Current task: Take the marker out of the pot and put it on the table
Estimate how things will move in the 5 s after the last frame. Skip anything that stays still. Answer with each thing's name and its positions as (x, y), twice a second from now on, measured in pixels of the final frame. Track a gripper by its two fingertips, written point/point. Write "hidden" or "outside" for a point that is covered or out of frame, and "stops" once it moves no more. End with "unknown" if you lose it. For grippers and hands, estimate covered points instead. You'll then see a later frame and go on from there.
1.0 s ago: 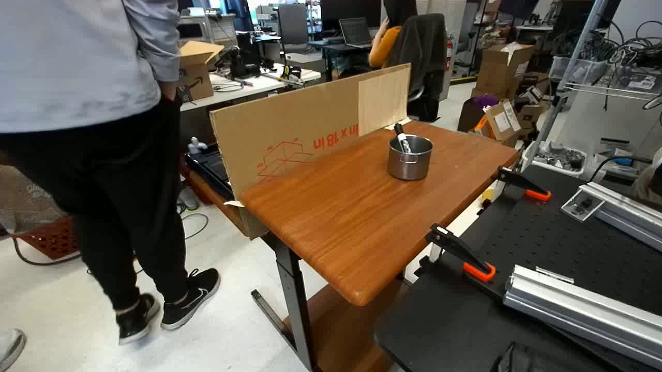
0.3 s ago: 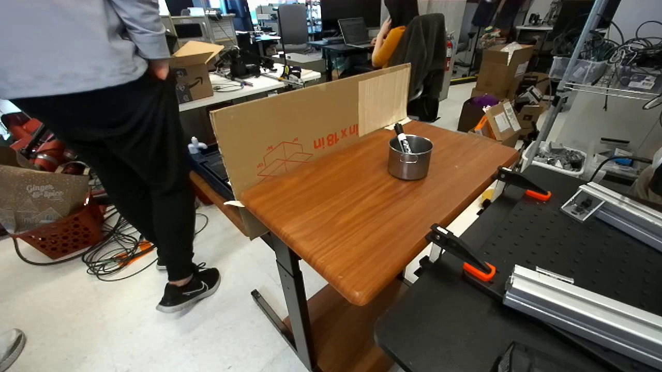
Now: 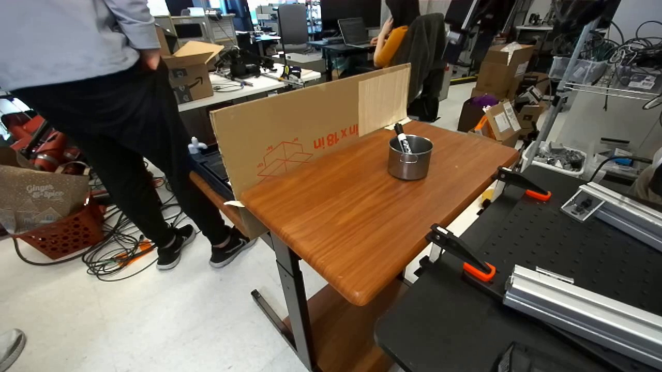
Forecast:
black and white marker: (405, 145) (405, 145) (405, 145) (404, 145) (403, 145) (402, 145) (404, 137) (418, 107) (445, 107) (437, 124) (429, 131)
gripper: (476, 59)/(452, 62) (453, 93)/(425, 99) (434, 109)/(405, 115) (418, 120)/(388, 127) (405, 132)/(384, 137) (395, 135)/(388, 136) (393, 128)/(387, 130) (409, 90)/(403, 91) (437, 90)/(431, 91) (432, 110)/(426, 110) (415, 125)/(410, 126)

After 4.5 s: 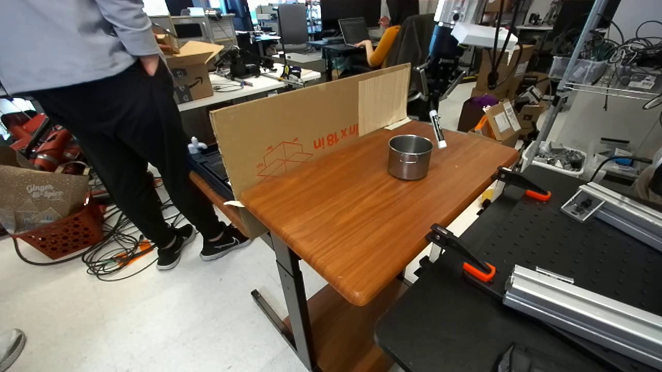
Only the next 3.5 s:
black and white marker: (437, 125) (429, 131) (422, 136) stops
gripper: (431, 111)/(425, 111) (414, 126)/(409, 126) (412, 132)/(407, 132) (410, 133)/(404, 133) (417, 130)/(398, 133) (420, 127)/(396, 130) (426, 108)/(401, 110) (439, 87)/(411, 89)

